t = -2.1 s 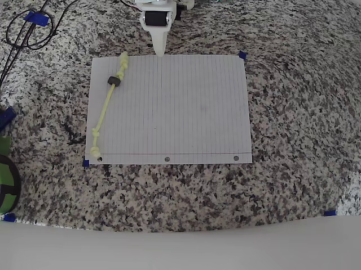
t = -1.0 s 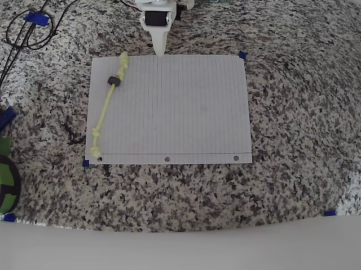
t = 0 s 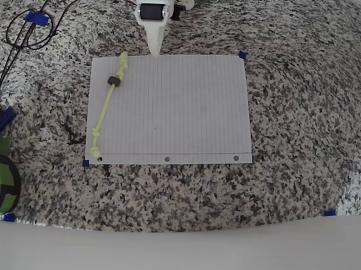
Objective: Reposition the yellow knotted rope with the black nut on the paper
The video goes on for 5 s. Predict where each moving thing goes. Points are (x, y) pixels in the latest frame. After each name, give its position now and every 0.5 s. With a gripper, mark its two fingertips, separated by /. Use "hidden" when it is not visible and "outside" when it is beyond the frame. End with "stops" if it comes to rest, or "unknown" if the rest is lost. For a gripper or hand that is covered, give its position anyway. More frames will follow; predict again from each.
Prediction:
yellow knotted rope: (108, 103) (108, 103) (108, 103) (108, 103) (108, 103) (108, 103) (108, 103) (99, 101) (98, 94) (105, 83) (118, 71)
black nut: (114, 81) (114, 81) (114, 81) (114, 81) (114, 81) (114, 81) (114, 81) (109, 79) (105, 80) (106, 84) (116, 84)
white robot gripper: (155, 56)/(156, 57) (154, 58)/(155, 59) (141, 55)/(147, 57) (122, 54)/(132, 56) (112, 59)/(127, 63) (115, 62)/(132, 66) (116, 64)/(133, 67) (115, 65)/(125, 67) (121, 63)/(126, 66) (131, 60)/(134, 63) (140, 55)/(141, 59)

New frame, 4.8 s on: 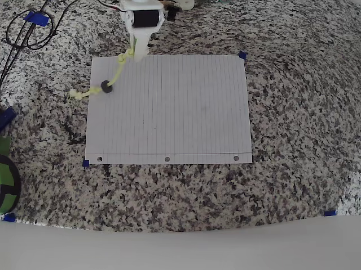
yellow knotted rope: (109, 76) (131, 62) (149, 69) (160, 76) (169, 80) (173, 82) (173, 82) (173, 82) (173, 82) (172, 83) (170, 85)
black nut: (107, 87) (130, 79) (135, 82) (142, 83) (144, 83) stops
white robot gripper: (136, 59)/(139, 62) (145, 50)/(146, 53) (176, 53)/(179, 57) (199, 59)/(206, 62) (197, 64)/(218, 63) (171, 68)/(189, 73) (139, 80)/(148, 93) (125, 91)/(139, 106) (115, 95)/(133, 107) (117, 97)/(136, 106) (119, 99)/(128, 104)

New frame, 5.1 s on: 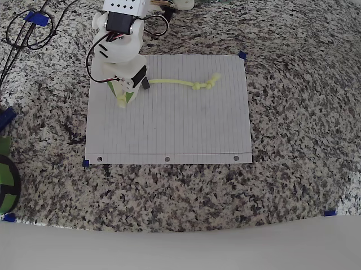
yellow knotted rope: (169, 85) (146, 82) (124, 78) (105, 69) (115, 57) (141, 53) (161, 64) (174, 71) (186, 76) (190, 79) (190, 80)
black nut: (145, 83) (143, 85) (137, 86) (113, 82) (120, 76) (142, 74) (154, 80) (161, 82) (164, 83) stops
white robot gripper: (119, 100)/(126, 103) (99, 85)/(102, 89) (81, 70)/(81, 74) (76, 49)/(75, 52) (98, 37)/(104, 39) (137, 38)/(149, 36) (176, 50)/(187, 42) (203, 59)/(212, 49) (225, 67)/(230, 57) (232, 71)/(236, 61) (230, 73)/(235, 63)

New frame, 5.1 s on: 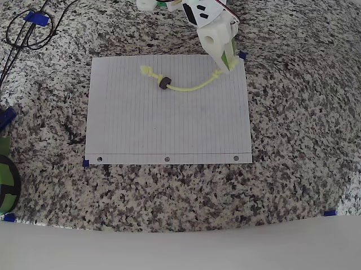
yellow knotted rope: (190, 80) (190, 83) (190, 83) (190, 83) (188, 83) (186, 82) (186, 82) (186, 82) (187, 82) (184, 81) (162, 78)
white robot gripper: (230, 73)/(235, 63) (229, 73)/(241, 63) (209, 75)/(217, 73) (175, 68)/(180, 68) (155, 70)/(158, 70) (158, 69)/(161, 72) (155, 69)/(157, 78) (146, 68)/(148, 81) (149, 67)/(150, 81) (147, 69)/(148, 76) (125, 70)/(125, 76)

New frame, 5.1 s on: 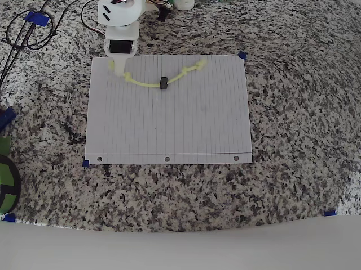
yellow knotted rope: (157, 77) (153, 79) (149, 80) (146, 82) stops
white robot gripper: (120, 70)/(119, 76) (124, 70)/(124, 79) (129, 70)/(129, 81) (137, 69)/(137, 82) (159, 68)/(160, 73) (165, 61)/(166, 62) (151, 52)/(151, 53) (154, 53)/(155, 54) (160, 54)/(160, 55) stops

